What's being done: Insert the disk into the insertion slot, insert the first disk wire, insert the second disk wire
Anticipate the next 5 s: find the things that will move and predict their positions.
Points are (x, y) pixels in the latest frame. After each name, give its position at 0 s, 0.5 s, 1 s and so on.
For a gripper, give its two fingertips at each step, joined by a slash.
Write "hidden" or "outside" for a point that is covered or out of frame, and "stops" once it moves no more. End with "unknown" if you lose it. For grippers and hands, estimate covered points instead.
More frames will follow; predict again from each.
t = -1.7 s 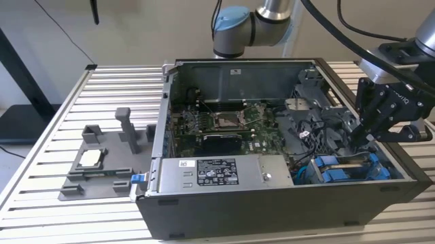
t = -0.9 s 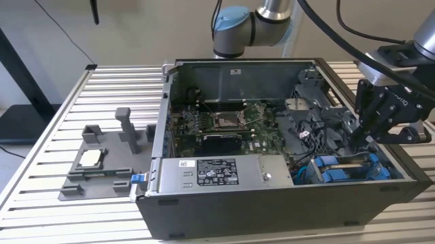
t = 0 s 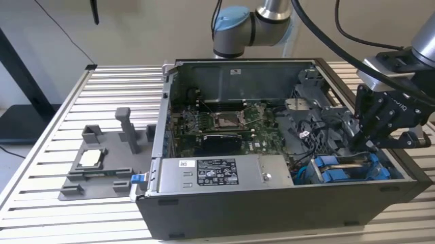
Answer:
gripper: (355, 143)/(358, 147) (355, 145)/(358, 149) (356, 146)/(358, 150) (357, 147)/(360, 152) (358, 149)/(361, 153) (358, 150)/(360, 154) (358, 150)/(360, 154) (358, 151)/(360, 155) (357, 153)/(359, 158) stops

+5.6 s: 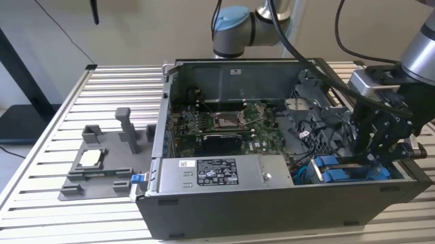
gripper: (355, 152)/(360, 160) (359, 145)/(365, 155) (365, 137)/(372, 147) (368, 131)/(376, 141) (370, 125)/(378, 135) (365, 121)/(373, 131) (361, 119)/(368, 129) (359, 118)/(366, 128) (350, 115)/(356, 125) (348, 115)/(355, 125) (344, 115)/(352, 125)

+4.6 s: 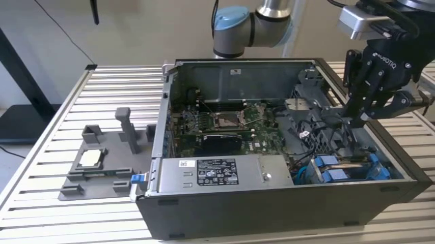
gripper: (347, 115)/(355, 125) (343, 114)/(350, 124) (336, 114)/(344, 123) (334, 115)/(341, 124) (334, 116)/(341, 126) (333, 118)/(340, 127) (335, 121)/(337, 124) (336, 123)/(338, 125) (336, 125)/(338, 127) (337, 126)/(339, 129) (337, 129)/(339, 131)

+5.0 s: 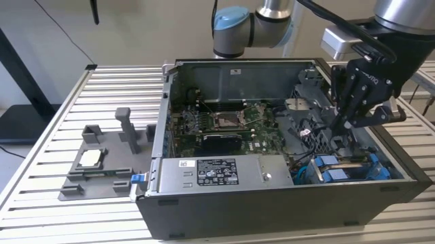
gripper: (337, 129)/(339, 131) (338, 131)/(340, 134) (338, 133)/(340, 136) (339, 135)/(341, 138) (339, 137)/(341, 140) (339, 137)/(341, 140) (339, 138)/(341, 141) (340, 138)/(342, 141) (342, 140)/(344, 143) (345, 142)/(347, 145) (348, 143)/(350, 146)

